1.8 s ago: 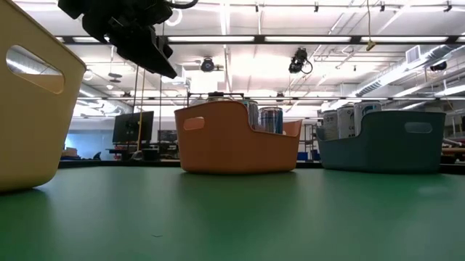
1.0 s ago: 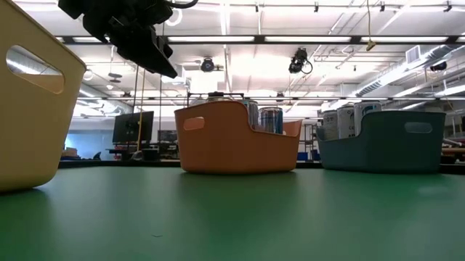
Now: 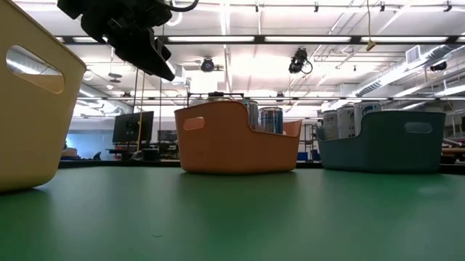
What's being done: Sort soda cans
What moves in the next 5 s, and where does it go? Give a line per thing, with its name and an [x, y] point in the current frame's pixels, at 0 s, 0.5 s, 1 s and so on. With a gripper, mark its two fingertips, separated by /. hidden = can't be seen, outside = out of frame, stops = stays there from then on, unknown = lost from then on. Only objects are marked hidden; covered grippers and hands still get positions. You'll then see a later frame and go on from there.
red soda can: hidden hidden [392, 58] [374, 62] [365, 66] [364, 67] [371, 69] [379, 71] [383, 73] stops
yellow plastic basket: [33, 102] [33, 102] [33, 102] [33, 102] [33, 102] [33, 102] [57, 99] [100, 105] [134, 114] [141, 118] [149, 122]
red can with blue logo: hidden hidden hidden hidden hidden hidden hidden hidden [10, 98] [20, 100] [31, 102]
robot's left gripper: [173, 77]/[173, 77] [165, 66]/[165, 66] [112, 41]/[112, 41] [50, 33]/[48, 31] [75, 70]/[60, 52] [61, 99]/[36, 87] [92, 96]/[91, 95] [188, 80]/[188, 80] [241, 100]/[241, 99] [246, 91]/[246, 89] [249, 55]/[248, 47]
robot's right gripper: outside outside [431, 25]/[395, 60] [402, 38]/[366, 64] [393, 45]/[358, 67] [394, 45]/[359, 67] [399, 47]/[364, 69] [407, 49]/[371, 70] [415, 50]/[377, 72] stops

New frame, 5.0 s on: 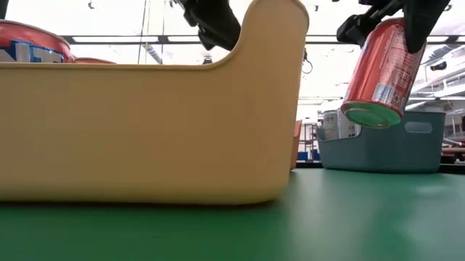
red soda can: [384, 73] [328, 53] [273, 33] [229, 28] [211, 33] [209, 34] [208, 33] [203, 35] [202, 29] [211, 30] [218, 42]
robot's left gripper: [249, 55]/[248, 47] [199, 44]/[198, 40] [150, 45]/[149, 42] [152, 15]/[152, 15] [161, 41]/[161, 41] [174, 14]/[174, 14] [191, 35]/[191, 35] [201, 38]/[201, 38] [174, 1]/[174, 1] [171, 44]/[171, 44] [191, 52]/[191, 52]
robot's right gripper: [415, 51]/[378, 72] [400, 50]/[367, 71] [308, 16]/[292, 43] [260, 0]/[245, 31] [238, 14]/[226, 42] [233, 8]/[221, 37] [244, 18]/[227, 47] [240, 17]/[224, 47] [225, 15]/[215, 42] [227, 22]/[216, 48] outside/[209, 33]

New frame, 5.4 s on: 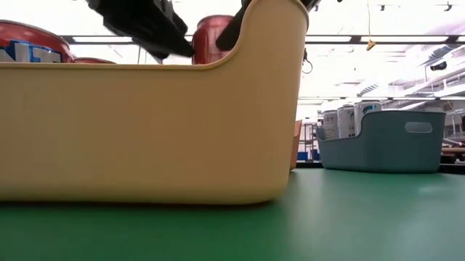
red soda can: [219, 69] [223, 88] [225, 109] stops
orange plastic basket: [237, 141] [237, 141] [237, 141] [237, 141] [237, 141] [237, 141] [238, 141] [243, 141] [250, 141] stops
robot's left gripper: [194, 53]/[194, 53] outside [190, 8]/[190, 8] [184, 12]/[184, 12] [157, 65]/[157, 65] [156, 102]/[156, 102] [170, 133]/[170, 133] [185, 146]/[185, 146] [190, 142]/[190, 142] [196, 133]/[196, 132] [193, 134]/[193, 134]
robot's right gripper: [221, 43]/[213, 67] [227, 66]/[217, 87] [224, 62]/[214, 85] [229, 16]/[216, 46] [287, 53]/[279, 65] [296, 115]/[296, 115] [281, 119]/[281, 119] [255, 114]/[255, 114] [253, 99]/[253, 99] [268, 111]/[268, 111] [311, 119]/[311, 119]

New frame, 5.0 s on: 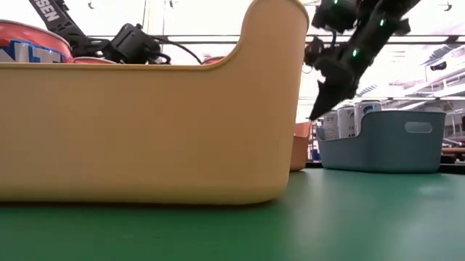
red soda can: [225, 109] [225, 109] [225, 109] [225, 109] [225, 109] [225, 109] [225, 109] [225, 109] hidden [227, 112] [216, 115]
yellow plastic basket: [149, 122] [149, 122] [149, 122] [149, 122] [149, 122] [149, 122] [149, 122] [149, 122] [147, 120] [156, 112] [167, 108]
orange plastic basket: [251, 141] hidden hidden [272, 141] [292, 141] stops
red can with blue logo: [31, 102] [31, 102] [31, 102] [31, 102] [31, 102] [31, 102] [31, 102] [31, 102] [39, 108] hidden hidden
robot's left gripper: [193, 134]/[193, 134] [170, 134]/[170, 134] [195, 146]/[195, 146] [233, 155]/[233, 155] [252, 141]/[252, 141] [232, 93]/[232, 93] [150, 20]/[150, 20] outside outside [17, 119]/[17, 119] [98, 102]/[98, 102]
robot's right gripper: [311, 119]/[311, 119] [301, 147]/[301, 147] [291, 125]/[291, 125] [307, 80]/[307, 80] [369, 107]/[369, 107] [351, 92]/[351, 92] [316, 80]/[316, 80] [314, 63]/[314, 63] [313, 63]/[313, 63] [295, 87]/[295, 87] [272, 94]/[272, 94]

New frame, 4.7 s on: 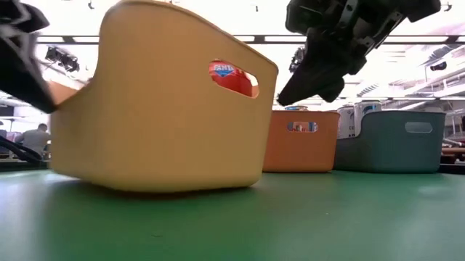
red soda can: [227, 112] [209, 116] stops
robot's left gripper: [50, 111]/[50, 111] [113, 101]/[113, 101] [134, 43]/[134, 43] [164, 55]/[165, 50] [179, 83]/[179, 83] [177, 95]/[180, 77] [176, 114]/[178, 99] [168, 126]/[168, 114] [177, 110]/[174, 93] [182, 123]/[176, 108] [189, 99]/[183, 80]
robot's right gripper: [283, 101]/[283, 101] [271, 85]/[271, 85] [267, 66]/[267, 66] [266, 67]/[266, 67] [265, 81]/[265, 81] [275, 102]/[275, 102] [275, 110]/[275, 110] stops

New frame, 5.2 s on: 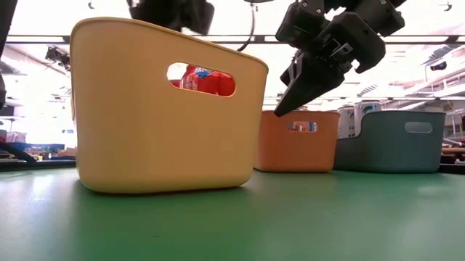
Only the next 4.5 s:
robot's left gripper: [168, 89]/[163, 73] [138, 85]/[131, 78] [120, 116]/[105, 115] [131, 121]/[116, 120] [156, 123]/[144, 124] [165, 124]/[152, 125] [157, 90]/[145, 87] [125, 46]/[123, 44] [69, 120]/[69, 120] [113, 132]/[113, 132]
robot's right gripper: [278, 113]/[278, 113] [281, 115]/[281, 115] [281, 116]/[281, 116] [281, 116]/[281, 116] [281, 116]/[281, 116] [281, 116]/[281, 116] [283, 116]/[283, 116] [288, 98]/[288, 98] [286, 96]/[286, 96] [281, 95]/[281, 95]

